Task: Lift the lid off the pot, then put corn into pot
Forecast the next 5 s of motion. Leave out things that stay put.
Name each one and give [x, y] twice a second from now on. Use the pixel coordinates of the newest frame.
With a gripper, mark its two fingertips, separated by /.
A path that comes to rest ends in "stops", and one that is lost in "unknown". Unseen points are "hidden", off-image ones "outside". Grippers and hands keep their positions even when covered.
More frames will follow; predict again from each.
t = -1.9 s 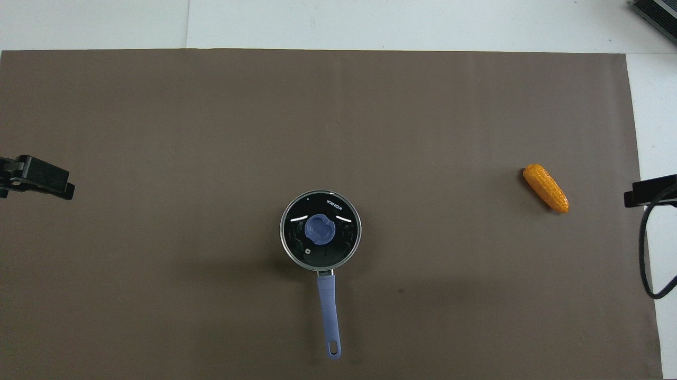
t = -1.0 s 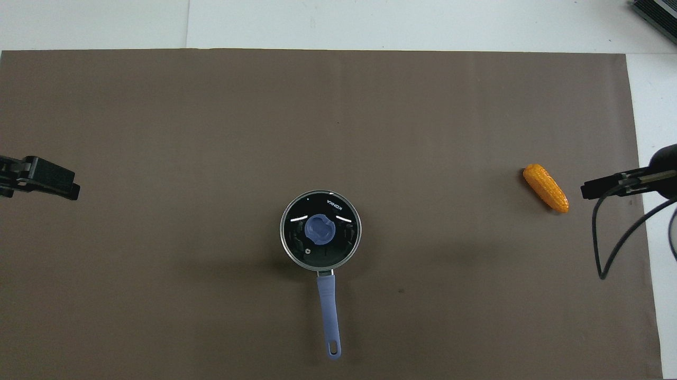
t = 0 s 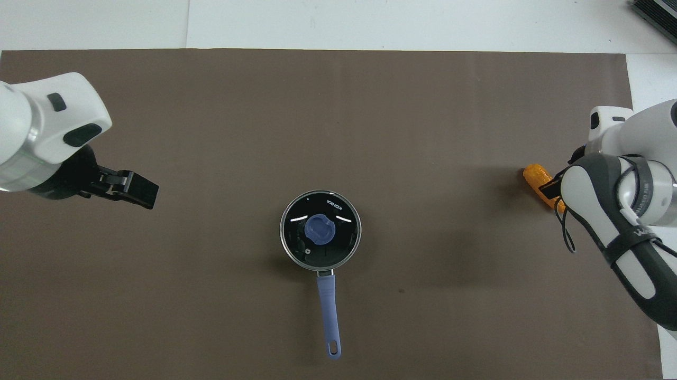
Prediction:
glass lid with blue knob: [320, 230] [320, 230] [320, 230] [320, 230] [320, 230] [319, 230] [315, 228] [276, 204] [202, 178] [133, 177] [91, 192]
yellow corn cob: [546, 188] [546, 188] [546, 188] [555, 181] [582, 187] [606, 201] [610, 211] [535, 207] [435, 204] [364, 216] [326, 225]
robot's left gripper: [147, 200]/[89, 191] [219, 203]/[165, 195] [276, 204]/[225, 202] [324, 211]/[278, 211] [338, 227]/[297, 228] [331, 227]/[303, 228] [328, 227]/[299, 227] [289, 196]/[256, 199] [210, 166]/[178, 171] [131, 165]/[99, 168] [89, 187]/[60, 189]
robot's right gripper: [570, 165]/[544, 189] [559, 171]/[535, 196] [550, 180]/[541, 190] [558, 173]/[547, 180] [588, 180]/[574, 185] [616, 195]/[599, 199] [619, 204]/[601, 208] [552, 201]/[533, 204] [431, 195]/[414, 198] [361, 205]/[345, 207] [326, 221]/[311, 224]

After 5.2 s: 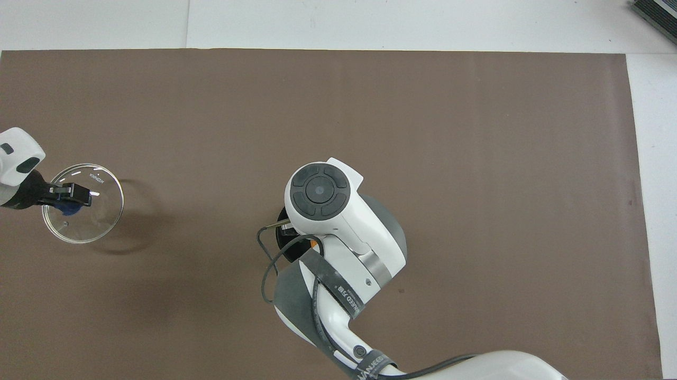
glass lid with blue knob: [83, 203] [97, 229] stops
robot's left gripper: [85, 200]/[57, 201] [100, 228]/[73, 228] [102, 212]/[62, 215] [138, 179]/[97, 186] [133, 165]/[86, 171] [114, 169]/[61, 176] [97, 184]/[40, 191] [82, 191]/[21, 197] [78, 190]/[17, 193] stops
robot's right gripper: [325, 223]/[310, 227] [325, 226]/[311, 230] [326, 224]/[312, 227] [335, 222]/[303, 229] [383, 196]/[339, 199] [468, 168]/[419, 163] [546, 168]/[489, 154] [624, 181]/[560, 163] outside/[633, 175] outside/[628, 179] outside/[624, 191]

